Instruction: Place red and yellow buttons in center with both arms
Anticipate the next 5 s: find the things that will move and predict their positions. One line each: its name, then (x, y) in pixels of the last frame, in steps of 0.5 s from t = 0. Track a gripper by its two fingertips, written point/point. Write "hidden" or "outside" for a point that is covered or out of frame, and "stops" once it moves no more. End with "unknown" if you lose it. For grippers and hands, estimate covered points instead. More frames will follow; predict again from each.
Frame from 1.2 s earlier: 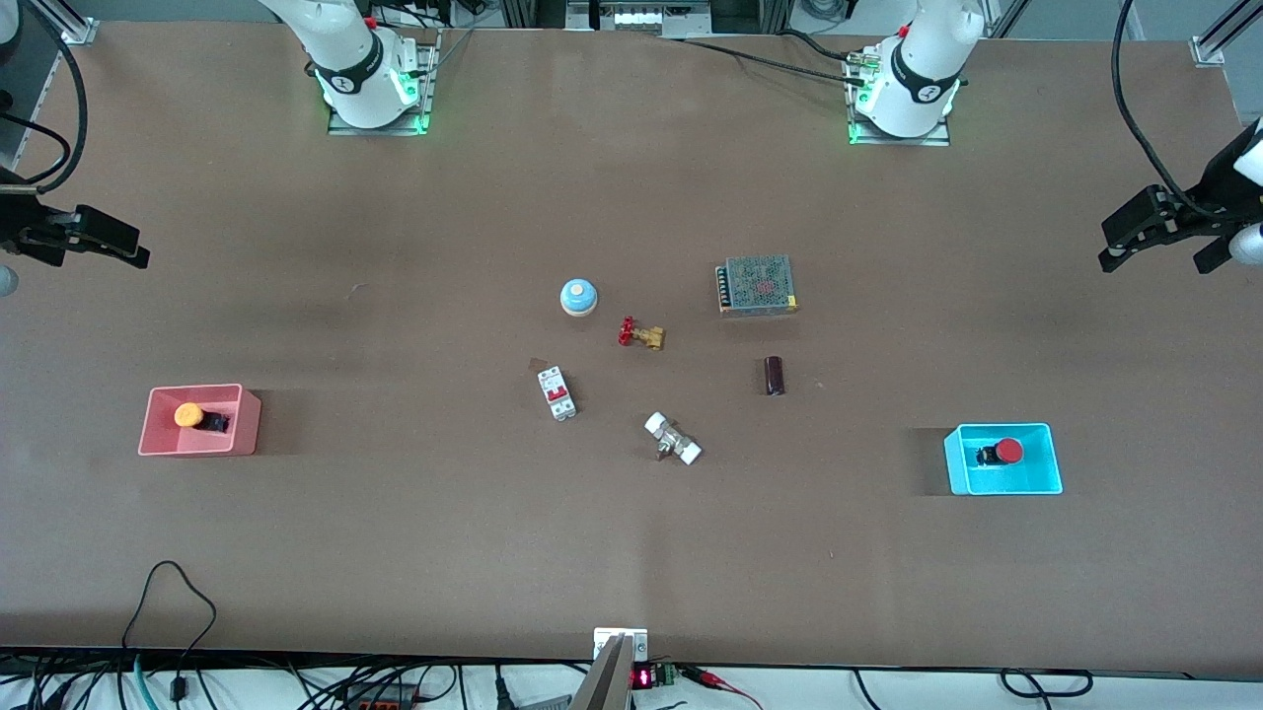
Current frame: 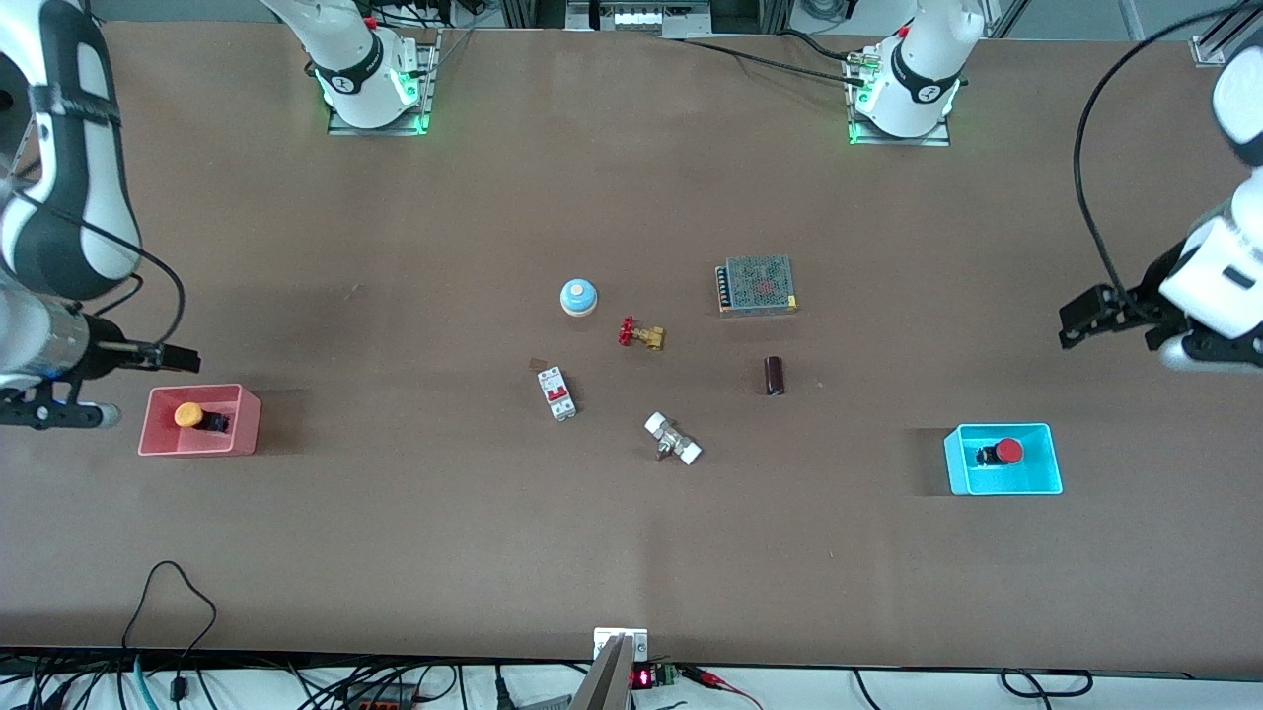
yellow push button: (199, 418) (199, 418) (199, 418) (199, 418) (199, 418) (199, 418) (198, 417) (173, 402) (202, 387) (303, 381) (374, 378)
red push button: (1001, 452) (1001, 452) (1001, 452) (1001, 452) (1001, 452) (1009, 456) (1008, 450) (940, 432) (886, 420) hidden (817, 420)
robot's left gripper: (1065, 342)/(1144, 344) (1062, 411)/(1131, 413) (1000, 445)/(1060, 449) (983, 452)/(1039, 455) (987, 450)/(1024, 452) (994, 450)/(1019, 450) (1012, 446)/(1039, 446) (929, 427)/(957, 425) (829, 420)/(854, 416) (805, 417)/(829, 413) (798, 425)/(848, 416)
robot's right gripper: (128, 362)/(193, 367) (136, 399)/(197, 401) (153, 410)/(211, 409) (169, 411)/(224, 410) (171, 413)/(225, 411) (173, 418)/(221, 416) (185, 418)/(216, 417) (175, 418)/(200, 416) (146, 379)/(174, 376) (310, 381)/(336, 380) (360, 378)/(384, 379)

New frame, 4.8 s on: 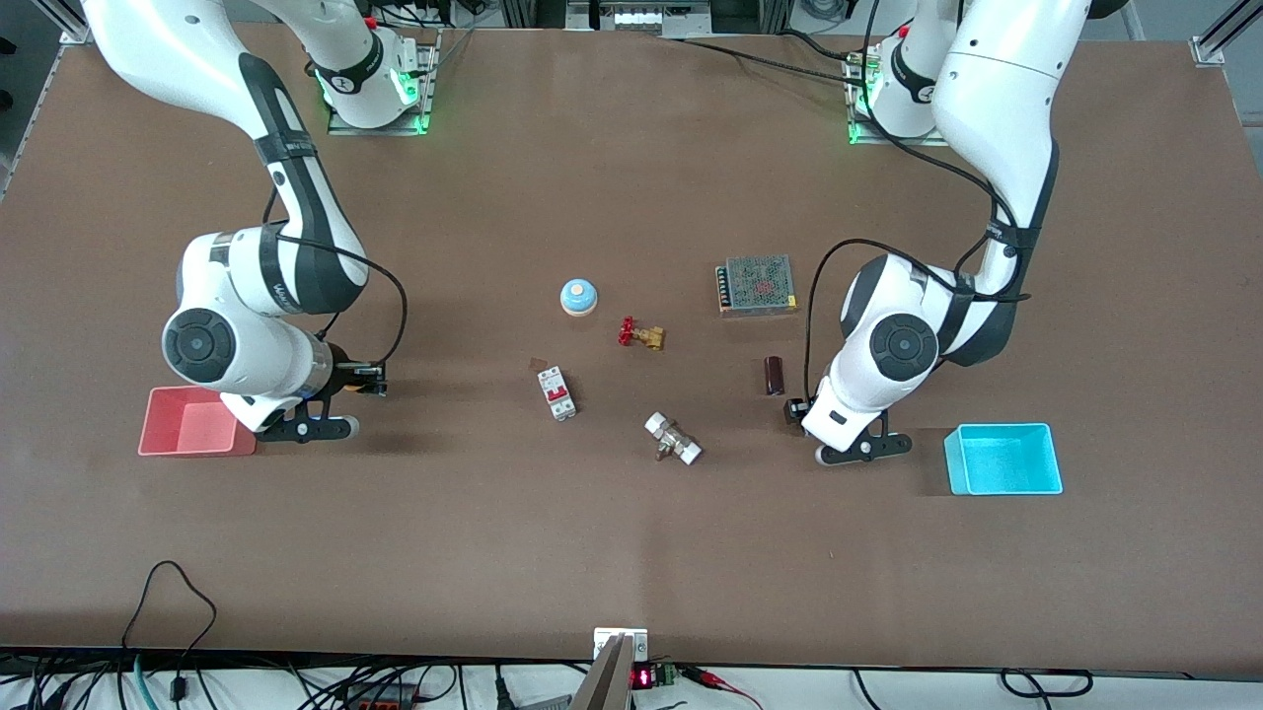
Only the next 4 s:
yellow push button: (363, 379) (389, 376) (414, 374) (440, 373) stops
robot's left gripper: (798, 419)/(838, 413) (827, 437)/(880, 427) (921, 418)/(982, 412) (1028, 368)/(1101, 369) (1082, 301)/(1164, 307) (1087, 280)/(1171, 288) (1090, 278)/(1175, 286) (1101, 268)/(1187, 276) (1098, 265)/(1183, 273)
robot's right gripper: (350, 380)/(374, 380) (377, 378)/(401, 379) (404, 379)/(428, 379) (427, 376)/(452, 375) (411, 382)/(462, 381) (336, 393)/(399, 396) (258, 388)/(324, 398) (124, 346)/(194, 354) (74, 295)/(149, 299)

